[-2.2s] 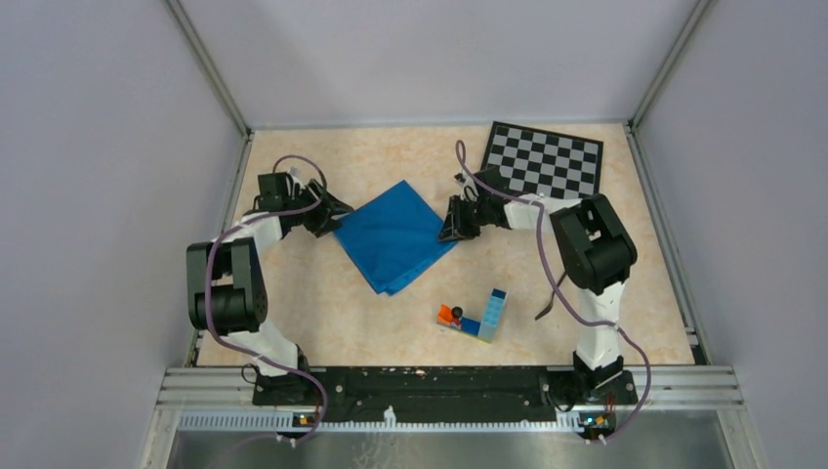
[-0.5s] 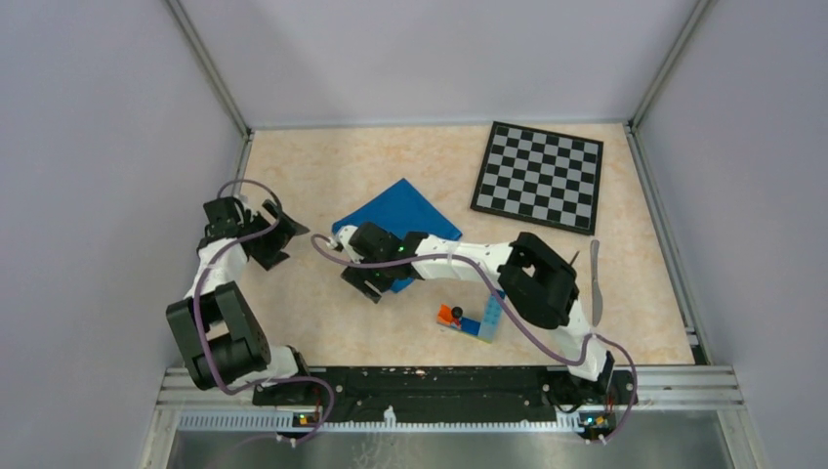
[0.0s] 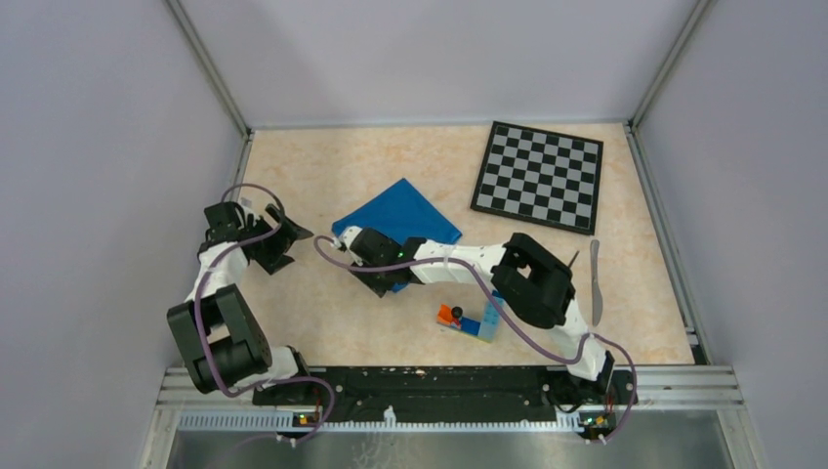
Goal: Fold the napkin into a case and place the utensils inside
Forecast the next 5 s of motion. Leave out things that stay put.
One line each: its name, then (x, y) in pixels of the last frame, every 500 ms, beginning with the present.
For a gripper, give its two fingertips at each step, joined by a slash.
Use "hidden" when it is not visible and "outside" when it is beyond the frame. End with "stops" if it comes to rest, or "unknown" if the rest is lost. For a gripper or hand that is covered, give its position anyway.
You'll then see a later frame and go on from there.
blue cloth napkin: (396, 234) (397, 231) (399, 234) (399, 238) (398, 239) (397, 240) (393, 244) (389, 248) (385, 251) (369, 260) (371, 259)
robot's left gripper: (294, 257)/(311, 234) (300, 263)/(316, 240) (345, 275)/(351, 250) (350, 262)/(354, 240) (344, 246)/(345, 243) (340, 244)/(340, 244) (335, 239)/(335, 239) (352, 230)/(352, 230) (337, 245)/(337, 245) (312, 251)/(312, 251) (337, 246)/(337, 246)
robot's right gripper: (376, 286)/(384, 276) (383, 273)/(384, 273) (394, 270)/(394, 270) (392, 266)/(393, 266) (394, 265)/(394, 265) (393, 271)/(393, 271) (392, 278)/(392, 278) (411, 272)/(411, 272) (396, 286)/(396, 286) (373, 293)/(373, 293) (396, 285)/(396, 285)

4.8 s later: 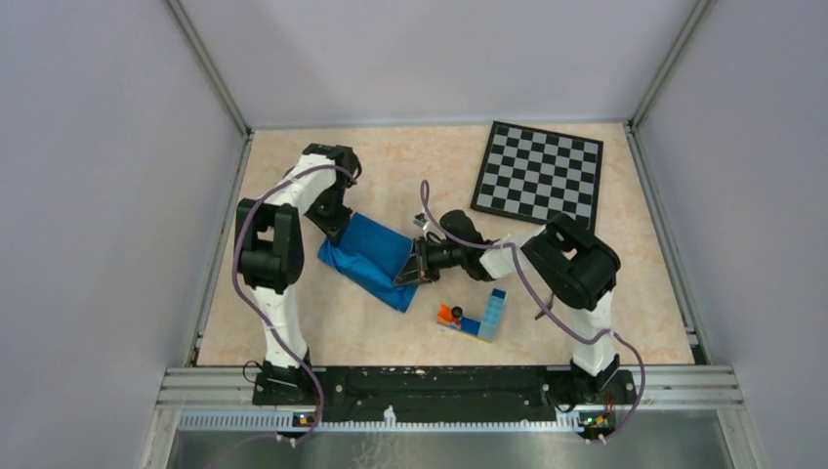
robot's left gripper: (334, 245)/(334, 245) (338, 249)/(338, 249) (339, 251)/(339, 251) (338, 250)/(338, 250) (337, 249)/(337, 249) (337, 251)/(339, 248) (323, 226)/(346, 205) (338, 252)/(338, 252) (338, 244)/(338, 244) stops
robot's right gripper: (393, 285)/(393, 285) (397, 286)/(398, 287) (398, 285)/(401, 285) (396, 276)/(409, 269) (386, 270)/(396, 263) (380, 278)/(380, 278) (379, 277)/(379, 277) (379, 277)/(379, 277) (379, 277)/(379, 277) (359, 269)/(362, 268) (337, 280)/(339, 278)

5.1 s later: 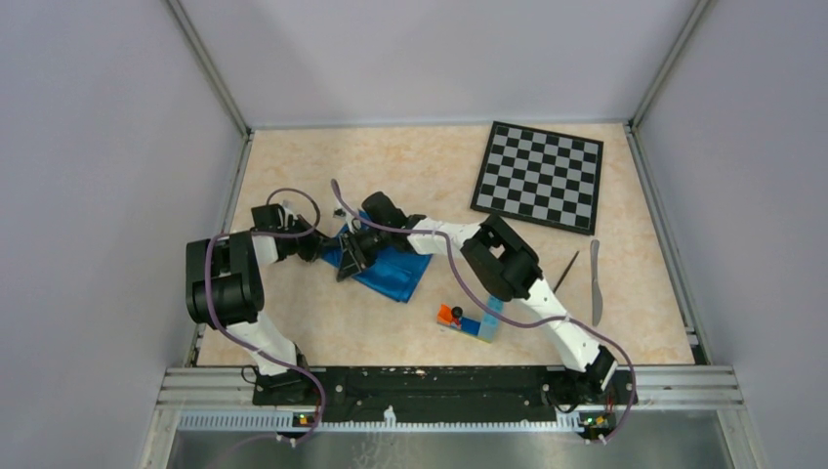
blue cloth napkin: (379, 257) (377, 255) (383, 259) (382, 258) (382, 257) (380, 255) (377, 251) (375, 248) (375, 249) (375, 260) (369, 272)
robot's left gripper: (339, 243)/(339, 243) (340, 242)/(340, 242) (345, 246)/(345, 246) (339, 235)/(346, 225) (346, 255)/(346, 255) (349, 258)/(349, 258) (347, 255)/(347, 255) (344, 250)/(344, 250) (346, 235)/(362, 226) (368, 259)/(387, 252) (395, 282)/(418, 279)
robot's right gripper: (337, 280)/(339, 278) (367, 297)/(369, 297) (385, 301)/(386, 300) (376, 277)/(379, 277) (399, 277)/(401, 278) (403, 283)/(405, 283) (392, 301)/(394, 300) (392, 277)/(395, 276) (418, 235)/(432, 236) (414, 269)/(416, 269) (452, 243)/(469, 248)

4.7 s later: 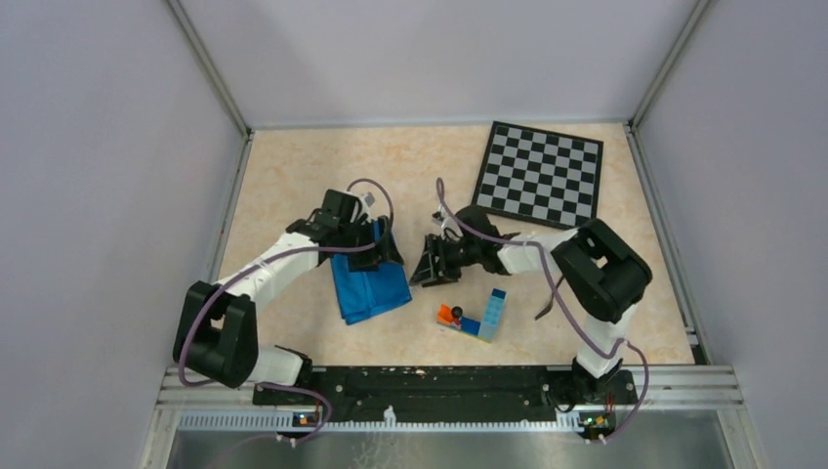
blue cloth napkin: (370, 273) (369, 271) (369, 271) (370, 271) (369, 271) (368, 271) (367, 271) (371, 272) (379, 273) (384, 263) (398, 250)
robot's left gripper: (380, 268)/(402, 262) (408, 284)/(429, 283) (399, 295)/(419, 295) (406, 298)/(413, 298) (403, 294)/(403, 294) (398, 289)/(398, 289) (398, 287)/(398, 287) (405, 286)/(405, 286) (405, 282)/(424, 282) (360, 245)/(360, 245) (373, 261)/(373, 261)
robot's right gripper: (411, 281)/(423, 283) (452, 247)/(469, 251) (452, 251)/(468, 255) (451, 251)/(467, 255) (432, 258)/(450, 262) (395, 250)/(409, 260) (383, 251)/(397, 261) (388, 253)/(393, 257) (394, 253)/(394, 253) (398, 246)/(399, 246) (411, 235)/(412, 235)

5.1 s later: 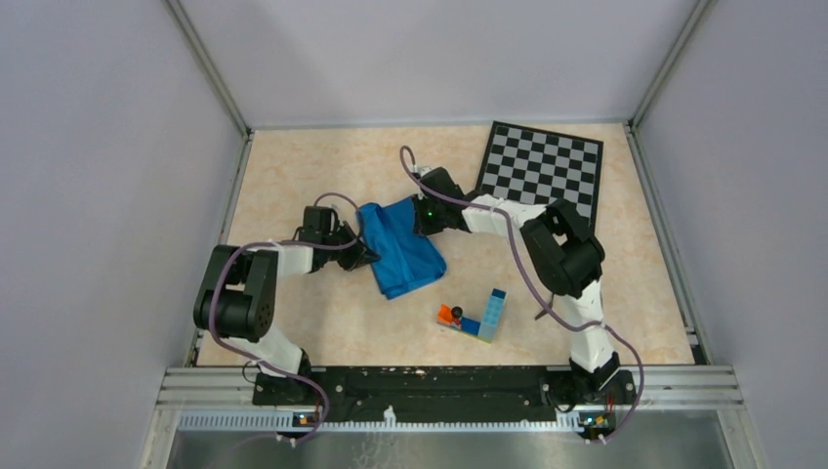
blue cloth napkin: (402, 246) (395, 245) (395, 248) stops
robot's left gripper: (379, 257)/(379, 257) (390, 254)/(390, 254) (363, 253)/(364, 252) (360, 249)/(362, 247) (360, 247)/(360, 247) (359, 248)/(359, 248) (359, 248)/(359, 248) (353, 245)/(358, 240) (351, 252)/(357, 246) (328, 255)/(333, 245) (331, 260)/(338, 247)
robot's right gripper: (414, 232)/(415, 232) (383, 232)/(384, 232) (395, 243)/(396, 243) (392, 240)/(392, 239) (374, 244)/(375, 243) (373, 252)/(374, 252) (375, 257)/(375, 257) (374, 260)/(378, 256) (372, 264)/(380, 256) (369, 272)/(381, 252) (368, 249)/(393, 231)

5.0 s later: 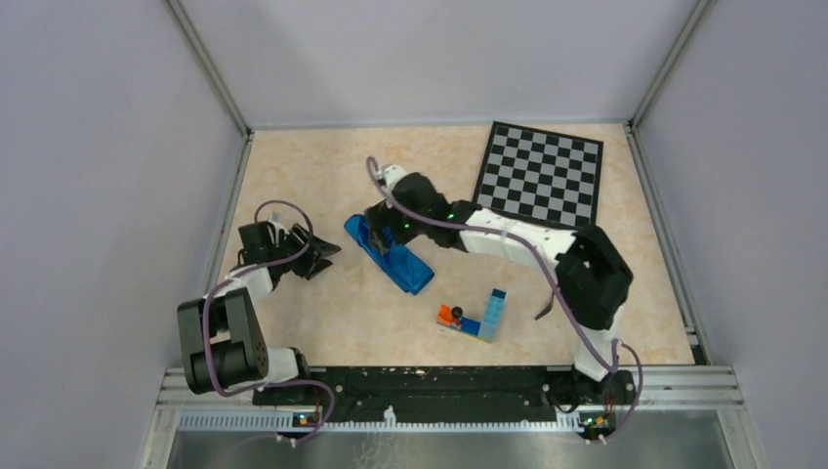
robot's left gripper: (332, 260)/(339, 248) (336, 262)/(343, 249) (337, 261)/(344, 248) (337, 258)/(344, 246) (338, 257)/(346, 246) (341, 259)/(350, 247) (349, 229)/(358, 224) (356, 225)/(362, 223) (357, 227)/(359, 227) stops
robot's right gripper: (372, 241)/(397, 225) (389, 225)/(407, 225) (380, 228)/(393, 230) (379, 227)/(389, 228) (372, 228)/(385, 226) (378, 230)/(386, 228) (380, 222)/(381, 222) (381, 223)/(381, 223) (381, 223)/(381, 223) (379, 223)/(380, 223) (367, 229)/(367, 229)

